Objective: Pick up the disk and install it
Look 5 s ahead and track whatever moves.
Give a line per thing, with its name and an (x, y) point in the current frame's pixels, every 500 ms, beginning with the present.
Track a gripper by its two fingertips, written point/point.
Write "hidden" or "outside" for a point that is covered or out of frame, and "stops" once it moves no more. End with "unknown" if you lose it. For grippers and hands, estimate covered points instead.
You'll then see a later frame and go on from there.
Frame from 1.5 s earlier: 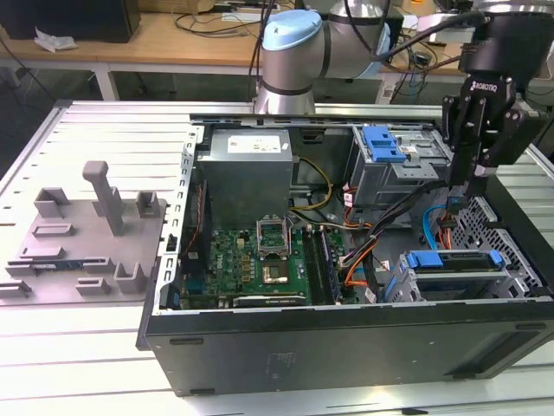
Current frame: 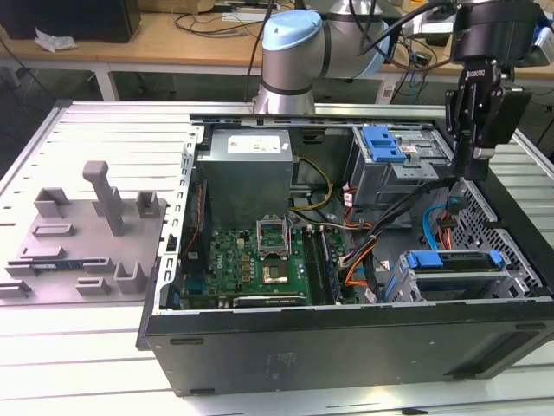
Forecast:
gripper: (462, 172)/(475, 178) (459, 175)/(469, 181) (457, 178)/(467, 183) (455, 183)/(465, 188) (456, 184)/(467, 190) (452, 187)/(463, 193) (454, 189)/(466, 195) (454, 192)/(465, 197) (454, 193)/(464, 197) (456, 195)/(462, 197) (458, 196)/(464, 199)

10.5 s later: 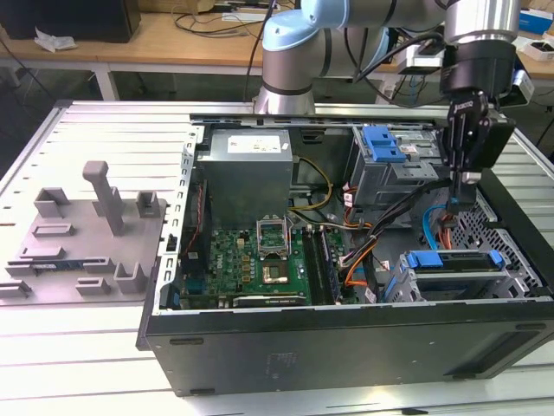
black power connector with colored wires: (461, 208) (463, 212) (465, 216) (467, 220) (469, 224) (472, 226) (469, 227) (467, 227) (464, 224) stops
gripper: (463, 202)/(466, 203) (466, 206)/(468, 207) (466, 211)/(469, 212) (469, 215)/(472, 217) (471, 218)/(474, 220) (473, 221)/(476, 223) (470, 222)/(473, 224) (467, 220)/(470, 223) (465, 219)/(468, 222) (467, 216)/(470, 219) (469, 214)/(472, 217)

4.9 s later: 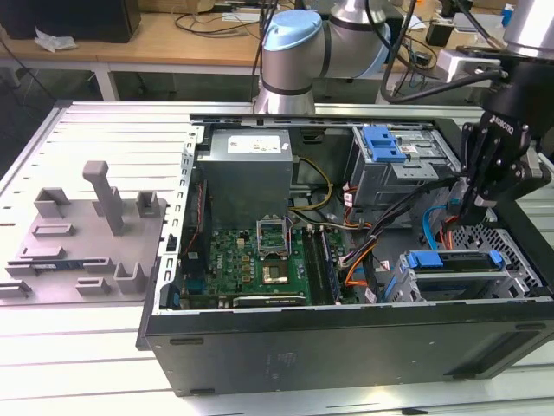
black power connector with colored wires: (467, 221) (468, 222) (470, 225) (471, 225) (471, 225) (471, 225) (471, 226) (471, 227) (472, 228) (473, 231) (474, 234)
gripper: (469, 214)/(471, 217) (472, 217)/(474, 220) (475, 222)/(477, 225) (476, 223)/(478, 227) (474, 221)/(476, 225) (474, 221)/(476, 225) (474, 222)/(476, 226) (475, 223)/(477, 227) (476, 225)/(478, 229) (476, 226)/(478, 231) (479, 232)/(481, 237)

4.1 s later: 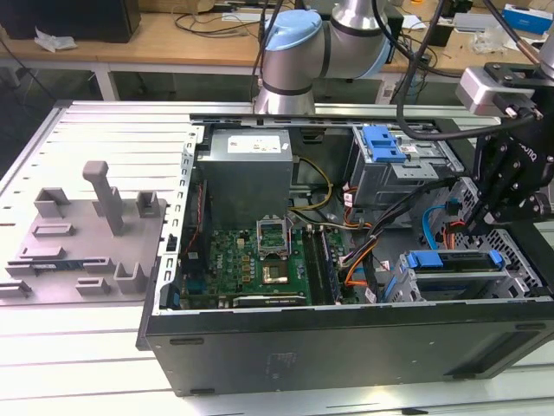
black power connector with colored wires: (473, 229) (473, 232) (474, 235) (475, 238) (476, 241) stops
gripper: (476, 225)/(478, 229) (476, 227)/(479, 232) (479, 233)/(481, 237) (479, 234)/(482, 239) (481, 238)/(484, 242) stops

